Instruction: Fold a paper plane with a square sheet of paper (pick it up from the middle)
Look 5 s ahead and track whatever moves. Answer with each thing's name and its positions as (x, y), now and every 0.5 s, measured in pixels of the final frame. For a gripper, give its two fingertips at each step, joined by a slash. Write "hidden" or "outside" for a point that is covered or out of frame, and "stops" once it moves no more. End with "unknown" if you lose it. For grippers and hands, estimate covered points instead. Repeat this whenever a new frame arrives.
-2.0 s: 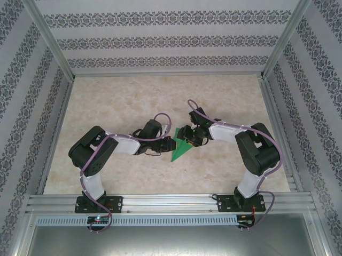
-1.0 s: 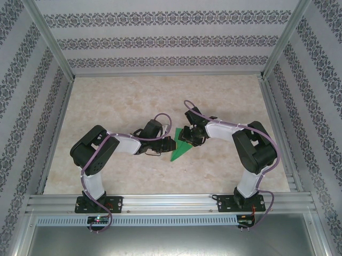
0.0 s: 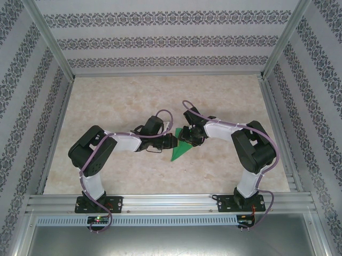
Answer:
robot's right gripper: (182, 142)/(188, 144) (182, 142)/(188, 144) (182, 142)/(189, 144) (182, 142)/(188, 144) (186, 138)/(193, 140) (182, 140)/(182, 140) (180, 143)/(180, 143) (192, 133)/(192, 133) (180, 140)/(180, 140) (187, 133)/(187, 133) (195, 124)/(195, 124)

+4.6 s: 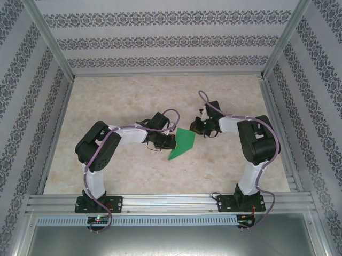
robot's right gripper: (191, 130)/(191, 130) (191, 126)/(191, 126) (185, 134)/(185, 134) (195, 124)/(195, 124) (180, 138)/(180, 138) stops

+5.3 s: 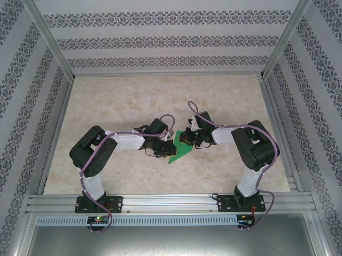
robot's left gripper: (175, 155)/(176, 155) (173, 157)/(175, 157) (170, 160)/(172, 160) (170, 159)/(172, 159) (170, 161)/(172, 161) (169, 162)/(170, 162) (168, 162)/(169, 162) (171, 159)/(172, 159) (169, 159)/(169, 159) stops

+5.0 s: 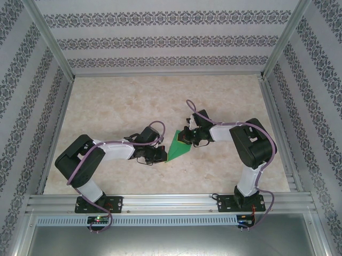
green folded paper: (180, 145) (180, 145) (180, 145) (180, 144) (180, 144) (181, 143) (180, 143) (179, 143) (177, 134) (173, 120) (167, 117)
robot's left gripper: (166, 160)/(166, 160) (166, 160)/(167, 160) (166, 160)/(167, 160) (168, 158)/(168, 158) (168, 159)/(168, 159) (168, 158)/(168, 158) (164, 152)/(171, 150) (145, 134)/(161, 129) (141, 139)/(155, 131) (153, 135)/(161, 126) (162, 125)/(165, 119)
robot's right gripper: (178, 140)/(178, 140) (176, 140)/(176, 140) (170, 152)/(170, 152) (170, 152)/(170, 152) (174, 147)/(174, 147) (191, 130)/(191, 130) (190, 125)/(195, 128) (179, 139)/(184, 143) (174, 138)/(174, 139) (173, 114)/(173, 114) (165, 113)/(165, 113)

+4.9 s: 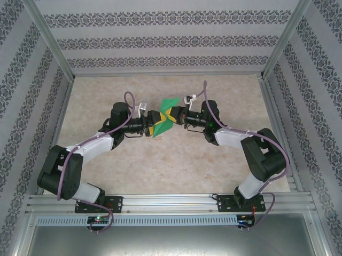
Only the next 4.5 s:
green folded paper: (167, 116) (166, 118) (139, 121) (145, 137) (148, 135) (148, 136) (153, 135) (161, 137) (164, 137) (164, 136)
robot's left gripper: (161, 127)/(166, 119) (163, 122)/(163, 121) (140, 126)/(142, 126) (144, 136)/(154, 138) (131, 127)/(149, 124) (114, 138)/(130, 129) (119, 140)/(134, 130) (128, 142)/(141, 132) (140, 145)/(152, 136) (151, 146)/(159, 138)
robot's right gripper: (166, 113)/(166, 113) (168, 113)/(169, 118) (189, 113)/(200, 119) (193, 120)/(205, 126) (172, 137)/(179, 138) (143, 142)/(147, 142) (154, 146)/(159, 144) (163, 141)/(168, 141) (164, 143)/(169, 143) (167, 140)/(171, 142)

